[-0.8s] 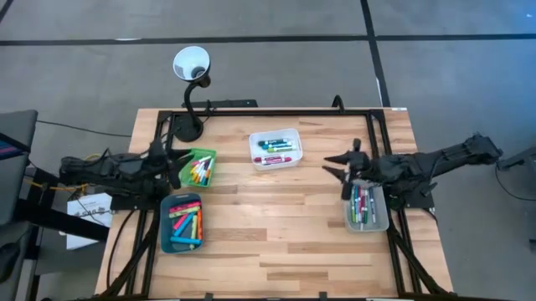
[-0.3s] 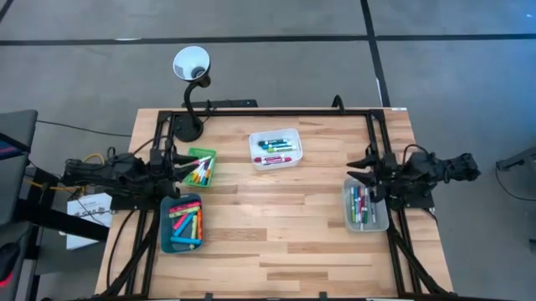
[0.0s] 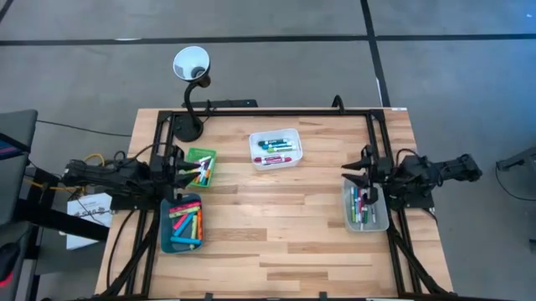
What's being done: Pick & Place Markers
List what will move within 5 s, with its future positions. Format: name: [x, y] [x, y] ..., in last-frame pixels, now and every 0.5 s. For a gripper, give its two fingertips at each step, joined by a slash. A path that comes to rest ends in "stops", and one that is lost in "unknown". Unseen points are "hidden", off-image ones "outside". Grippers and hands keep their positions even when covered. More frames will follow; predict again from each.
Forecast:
robot's left gripper: [202, 166]/[202, 172] [205, 169]/[205, 175] [210, 172]/[210, 178] [214, 175]/[214, 181] stops

